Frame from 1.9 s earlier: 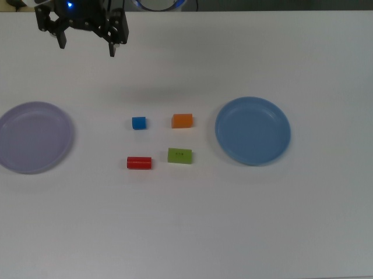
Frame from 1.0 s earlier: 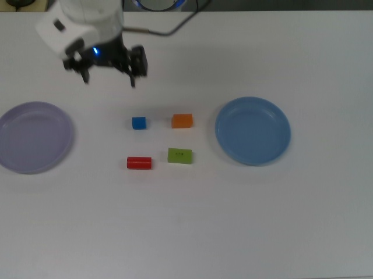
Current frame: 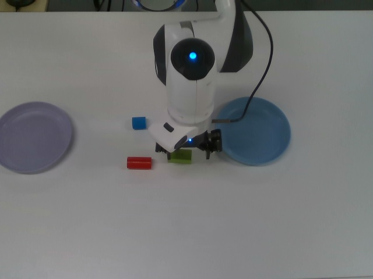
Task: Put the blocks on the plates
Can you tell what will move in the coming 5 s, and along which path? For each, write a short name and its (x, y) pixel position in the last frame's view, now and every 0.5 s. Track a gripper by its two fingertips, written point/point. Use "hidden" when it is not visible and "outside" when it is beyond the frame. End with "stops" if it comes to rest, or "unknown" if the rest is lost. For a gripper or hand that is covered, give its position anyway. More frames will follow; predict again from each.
green rectangular block: (180, 156) (180, 156) (179, 156) (196, 150) (238, 137) (253, 137) (252, 141) stops
gripper: (171, 156)/(206, 156) (166, 160)/(197, 160) (165, 157)/(190, 157) (171, 155)/(195, 156) (235, 135)/(259, 134) (240, 136)/(264, 134) (225, 129)/(258, 127) (164, 116)/(196, 107) (166, 121)/(196, 111) (171, 122)/(193, 115) (173, 122)/(191, 117)

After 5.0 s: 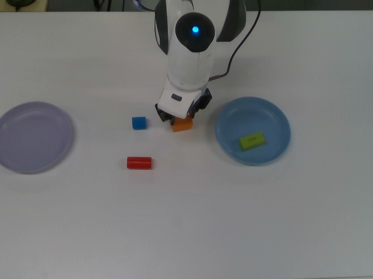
orange block: (182, 123) (206, 119) (247, 112) (237, 116) stops
red cylinder block: (139, 163) (139, 163) (139, 163) (139, 163) (139, 163) (139, 163) (139, 163) (138, 163) (129, 164) (74, 153) (28, 141)
gripper: (173, 122)/(191, 117) (198, 117)/(217, 111) (238, 109)/(254, 104) (231, 116)/(254, 109) (154, 127)/(189, 123) (134, 145)/(168, 143) (126, 157)/(160, 156) (126, 162)/(158, 161) (119, 165)/(143, 165) (66, 154)/(92, 157) (6, 136)/(32, 140)

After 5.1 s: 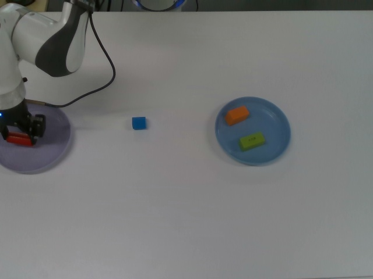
red cylinder block: (20, 139) (27, 144) stops
small blue block: (139, 123) (139, 123) (139, 123) (139, 123) (138, 123) (118, 124) (64, 124) (46, 128) (43, 134) stops
gripper: (8, 137)/(33, 141) (6, 138)/(42, 143) (71, 119)/(108, 118) (116, 118)/(149, 116) (126, 124)/(149, 122) (122, 127)/(136, 126) (40, 121)/(56, 122) (38, 130)/(53, 129) (27, 129)/(60, 129) (95, 119)/(131, 126) (108, 80)/(147, 90)

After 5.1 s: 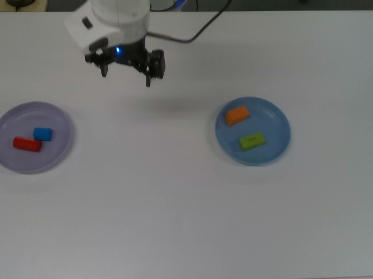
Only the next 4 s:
gripper: (107, 75)/(147, 84) (103, 49)/(147, 59) (97, 32)/(144, 40) (98, 29)/(145, 37) (96, 25)/(143, 31) stops

